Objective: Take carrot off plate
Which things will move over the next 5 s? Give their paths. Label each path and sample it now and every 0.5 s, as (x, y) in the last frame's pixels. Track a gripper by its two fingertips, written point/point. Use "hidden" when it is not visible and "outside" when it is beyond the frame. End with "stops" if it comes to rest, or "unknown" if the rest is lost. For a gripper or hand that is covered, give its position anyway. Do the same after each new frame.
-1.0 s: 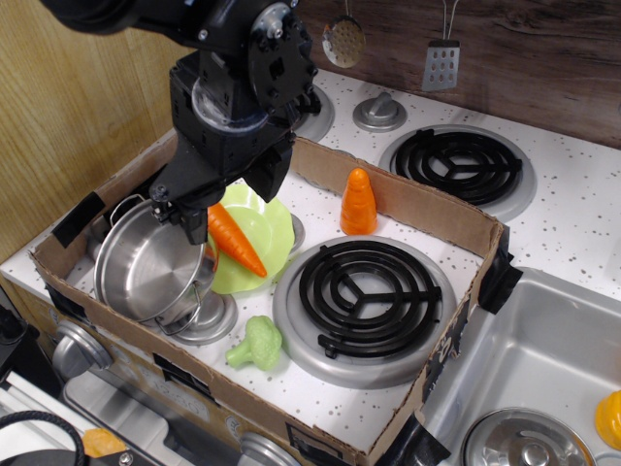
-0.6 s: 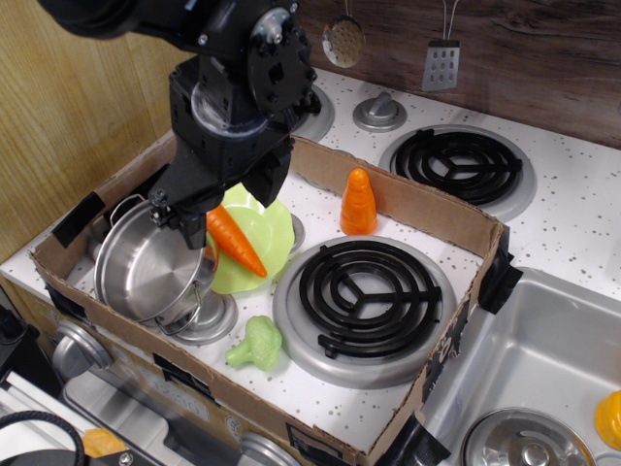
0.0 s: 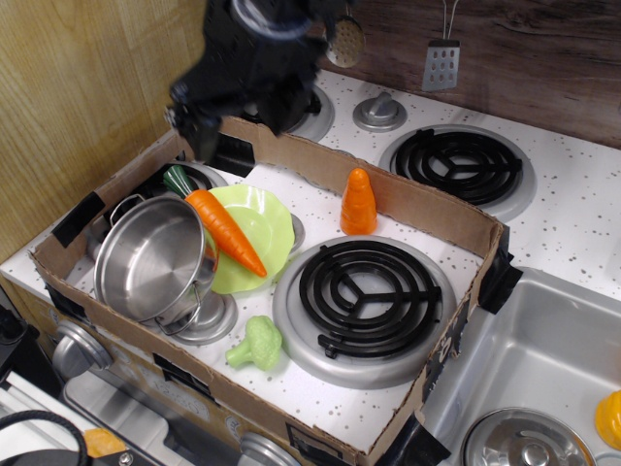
orange toy carrot with green stem: (219, 223) (219, 223) (219, 223) (219, 223) (219, 223) (218, 224) (220, 223) (227, 207) (235, 181) (289, 190) (322, 213)
black robot gripper: (205, 161)/(279, 132) (175, 128)/(249, 105) (136, 134)/(203, 110) (135, 158)/(200, 133) (137, 173)/(201, 148) (147, 195)/(209, 169) (165, 194)/(192, 183) (177, 183)/(202, 172) (176, 164)/(200, 153) (228, 163)/(254, 152) (260, 180)/(290, 169)

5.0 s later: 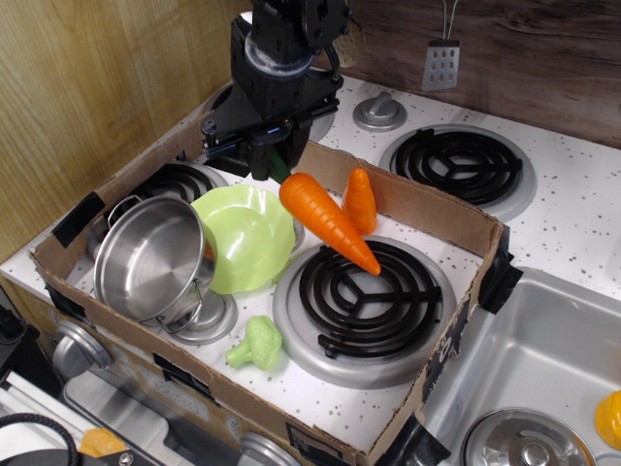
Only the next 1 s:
orange toy carrot with green stem: (322, 213) (333, 259) (344, 306)
black robot gripper: (260, 180)/(290, 169) (275, 215)/(307, 205) (290, 250)/(323, 241)

